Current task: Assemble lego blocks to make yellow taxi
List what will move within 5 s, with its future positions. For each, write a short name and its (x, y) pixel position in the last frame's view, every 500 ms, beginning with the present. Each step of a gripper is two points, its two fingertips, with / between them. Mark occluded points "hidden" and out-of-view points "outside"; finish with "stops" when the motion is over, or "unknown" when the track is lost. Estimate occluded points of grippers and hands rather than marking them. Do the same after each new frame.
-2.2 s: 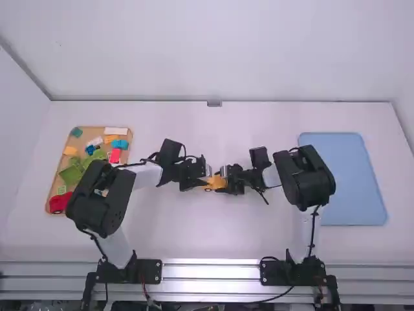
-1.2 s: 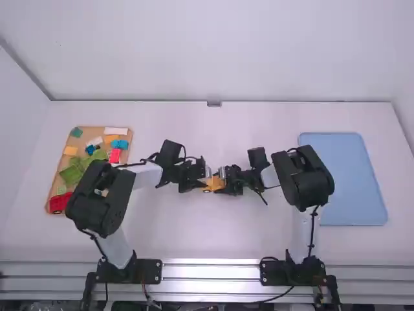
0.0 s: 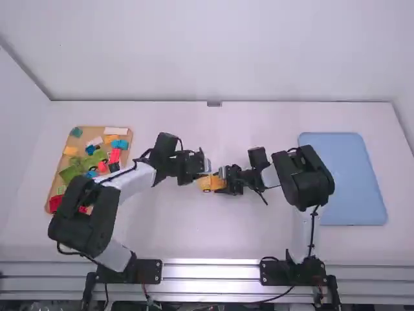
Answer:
robot's left gripper: (206, 166)/(207, 175) (201, 175)/(202, 178) (202, 180)/(202, 181) (206, 179)/(206, 180) (207, 181)/(207, 181) (206, 181)/(206, 181) (207, 180)/(207, 180) (208, 181)/(208, 181) (209, 175)/(209, 175) (209, 181)/(209, 181) (205, 182)/(205, 182)

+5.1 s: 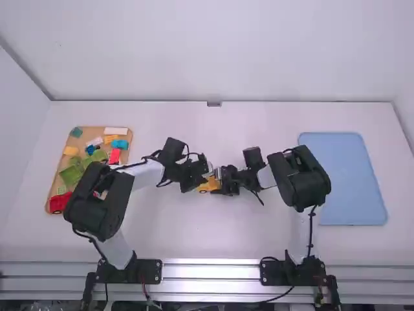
robot's left gripper: (205, 182)/(205, 182) (208, 174)/(208, 174) (207, 147)/(208, 149) (191, 135)/(205, 157) (160, 127)/(183, 141) (117, 141)/(144, 141) (91, 147)/(121, 138) (53, 180)/(78, 157) (58, 159)/(80, 138) (60, 131)/(83, 114) (65, 147)/(81, 132)
robot's right gripper: (211, 191)/(210, 177) (211, 190)/(210, 176) (210, 186)/(211, 170) (211, 192)/(213, 169) (221, 165)/(230, 143) (199, 158)/(206, 133) (168, 150)/(173, 121) (156, 149)/(159, 123) (155, 150)/(156, 123) (157, 149)/(160, 123) (158, 151)/(162, 124)

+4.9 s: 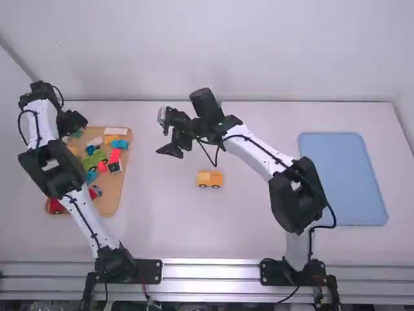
yellow lego block: (71, 151) (71, 151) (72, 152) hidden hidden hidden (184, 143) (196, 136) (209, 129) (237, 162) (243, 168)
robot's left gripper: (65, 144)/(83, 129) (67, 160)/(77, 148) (72, 157)/(77, 150) (71, 150)/(75, 145) (101, 115)/(108, 114) (175, 136)/(178, 143) (187, 145)/(189, 152) (183, 133)/(191, 155) (175, 135)/(190, 151) (166, 130)/(185, 144) (163, 131)/(183, 142)
robot's right gripper: (158, 151)/(162, 125) (158, 151)/(162, 125) (159, 151)/(162, 125) (162, 149)/(166, 124) (169, 135)/(175, 112) (181, 150)/(176, 129) (183, 151)/(177, 137) (181, 145)/(178, 138) (194, 117)/(197, 113) (234, 159)/(240, 157) (245, 165)/(249, 170)

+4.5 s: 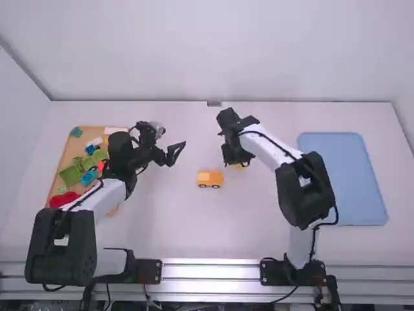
yellow lego block: (239, 165) (244, 169) (238, 176) (237, 182) stops
robot's left gripper: (166, 130)/(185, 144) (164, 131)/(183, 143) (164, 130)/(183, 141) (164, 131)/(183, 142) (164, 131)/(183, 142) (150, 137)/(172, 138) (169, 138)/(186, 152) (184, 142)/(192, 167) (198, 150)/(202, 175) (201, 151)/(205, 175) (201, 153)/(205, 177)
robot's right gripper: (235, 161)/(242, 160) (245, 165)/(249, 170) (238, 175)/(239, 181) (238, 168)/(241, 190) (241, 144)/(249, 168) (248, 128)/(275, 132) (234, 139)/(253, 126) (227, 167)/(230, 143) (233, 173)/(237, 150) (234, 184)/(236, 163) (236, 186)/(237, 171)

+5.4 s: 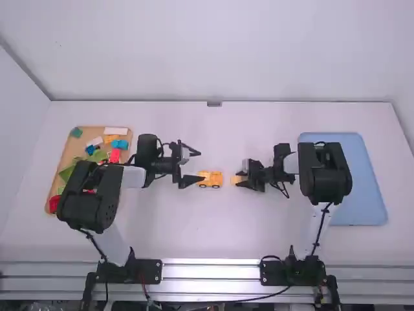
yellow lego block: (237, 180) (235, 177) (231, 172) (228, 166) (228, 157) (219, 159) (223, 159) (224, 168) (222, 174) (218, 178) (218, 178)
robot's left gripper: (201, 154)/(204, 178) (207, 162)/(210, 186) (206, 166)/(208, 190) (209, 166)/(211, 189) (210, 167)/(211, 189) (211, 168)/(211, 191) (211, 168)/(212, 191) (212, 168)/(212, 190) (211, 174)/(211, 188) (211, 175)/(211, 188) (212, 177)/(211, 191)
robot's right gripper: (236, 184)/(236, 176) (235, 180)/(235, 174) (235, 177)/(233, 170) (230, 171)/(228, 164) (229, 161)/(228, 155) (221, 163)/(220, 157) (223, 163)/(223, 156) (224, 171)/(226, 164) (221, 179)/(222, 173) stops

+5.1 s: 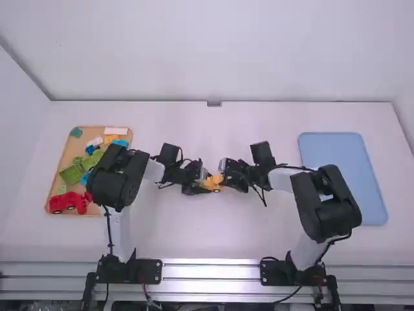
robot's right gripper: (220, 182)/(221, 176) (217, 186)/(217, 180) (217, 186)/(217, 179) (215, 187)/(215, 180) (215, 188)/(215, 181) (214, 188)/(214, 181) (214, 187)/(214, 180) (214, 187)/(214, 180) (214, 189)/(214, 178) (213, 187)/(213, 180) (214, 188)/(214, 182)

